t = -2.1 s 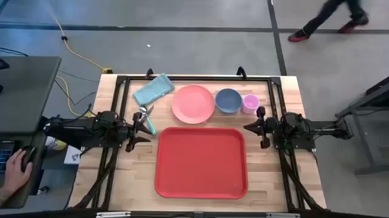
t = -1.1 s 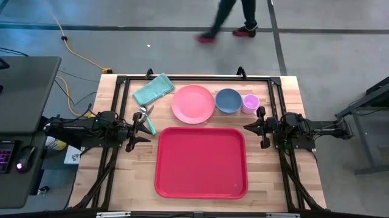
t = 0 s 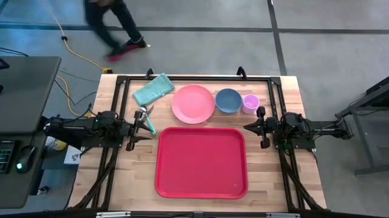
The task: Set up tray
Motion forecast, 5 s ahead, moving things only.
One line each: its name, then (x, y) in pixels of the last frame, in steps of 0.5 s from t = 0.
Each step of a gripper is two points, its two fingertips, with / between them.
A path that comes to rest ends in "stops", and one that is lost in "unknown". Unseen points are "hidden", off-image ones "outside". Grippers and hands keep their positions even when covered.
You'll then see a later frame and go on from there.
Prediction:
robot's left gripper: (153, 131)/(151, 139) (154, 128)/(152, 135) (154, 119)/(154, 126) (154, 118)/(154, 125) stops
robot's right gripper: (243, 127)/(243, 127) (244, 119)/(244, 119) (244, 119)/(244, 119) (244, 120)/(244, 120) (249, 111)/(249, 110) (258, 101)/(265, 93) (259, 98)/(269, 91) (260, 100)/(271, 97) (258, 98)/(270, 95) (256, 98)/(270, 95) (256, 106)/(269, 104)

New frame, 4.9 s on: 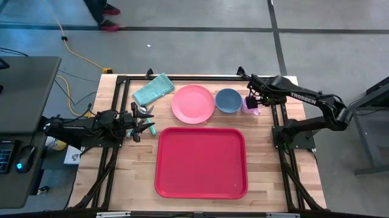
lilac plastic cup: (250, 104) (250, 104) (250, 104) (250, 104) (250, 105) (251, 103) (252, 100) (247, 108) (238, 124) (232, 137) (230, 139)
robot's right gripper: (257, 105)/(269, 103) (253, 100)/(265, 99) (252, 103)/(263, 102) (255, 102)/(262, 102) (257, 103)/(258, 102) (257, 103)/(257, 103) (260, 97)/(260, 97) (254, 104)/(254, 104) (245, 118)/(245, 118) (237, 133)/(237, 133) (233, 134)/(233, 134)

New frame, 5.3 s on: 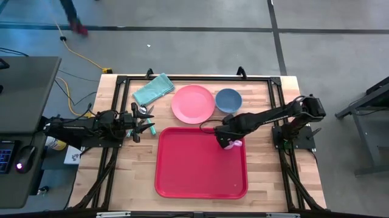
robot's right gripper: (233, 134)/(233, 134) (230, 136)/(230, 136) (231, 138)/(231, 138) (230, 137)/(231, 136) (229, 138)/(234, 135) (229, 135)/(237, 130) (220, 106)/(228, 104) (206, 110)/(214, 109) (206, 114)/(214, 114) stops

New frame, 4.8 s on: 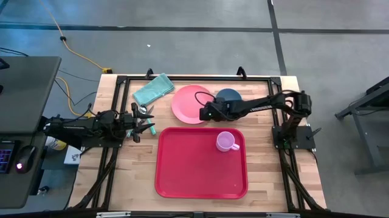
pink round plate: (193, 104) (193, 104) (193, 104) (191, 104) (185, 109) (183, 109) (185, 106) (188, 96) (186, 92) (185, 107) (185, 123)
blue bowl: (229, 101) (229, 101) (230, 99) (231, 97) stops
robot's right gripper: (206, 115)/(214, 116) (204, 114)/(212, 116) (202, 115)/(210, 116) (202, 114)/(207, 115) (204, 116)/(204, 116) (203, 114)/(203, 114) (204, 107)/(204, 107) (207, 92)/(207, 92) (205, 81)/(205, 81) (208, 83)/(208, 83) (209, 110)/(209, 110)

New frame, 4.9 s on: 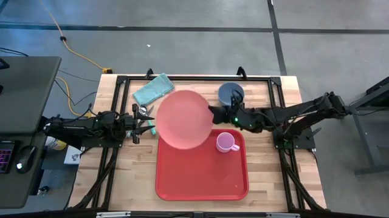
pink round plate: (185, 120) (185, 140) (186, 160) (187, 177) (201, 179) (194, 195) (183, 192) (181, 173) (185, 170) stops
robot's right gripper: (209, 106)/(209, 106) (205, 136)/(205, 136) (203, 150)/(203, 150) (203, 155)/(203, 155) (216, 157)/(216, 157) (209, 174)/(209, 174) (208, 178)/(208, 178) (196, 173)/(196, 173) (206, 168)/(206, 168) (205, 171)/(211, 170) (202, 175)/(213, 173)

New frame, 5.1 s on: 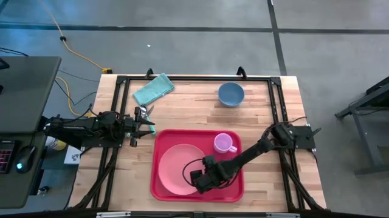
pink round plate: (183, 170) (181, 173) (183, 178) (188, 171) (189, 172) stops
robot's right gripper: (199, 176)/(209, 174) (203, 174)/(204, 174) (206, 170)/(206, 170) (213, 166)/(213, 166) (215, 166)/(215, 166) (215, 164)/(215, 164) (208, 163)/(214, 162) (194, 136)/(200, 133) (204, 100)/(212, 97) (214, 89)/(224, 85) (218, 97)/(228, 91)

